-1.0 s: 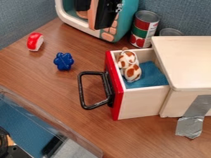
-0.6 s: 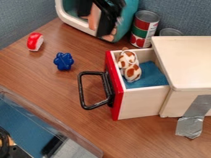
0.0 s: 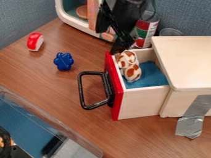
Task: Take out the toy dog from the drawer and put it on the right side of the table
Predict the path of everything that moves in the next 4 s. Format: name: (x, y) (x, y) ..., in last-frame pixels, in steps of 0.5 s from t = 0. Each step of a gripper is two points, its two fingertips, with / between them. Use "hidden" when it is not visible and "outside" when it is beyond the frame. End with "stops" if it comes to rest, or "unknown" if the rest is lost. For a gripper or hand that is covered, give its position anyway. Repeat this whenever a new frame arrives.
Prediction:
brown and white plush dog: (129, 66) (129, 66) (129, 66) hidden hidden hidden hidden hidden (63, 32)
black robot gripper: (100, 32)/(113, 53) (106, 43)/(120, 65) (113, 53)/(126, 77) outside outside outside outside outside (50, 23)/(60, 30)

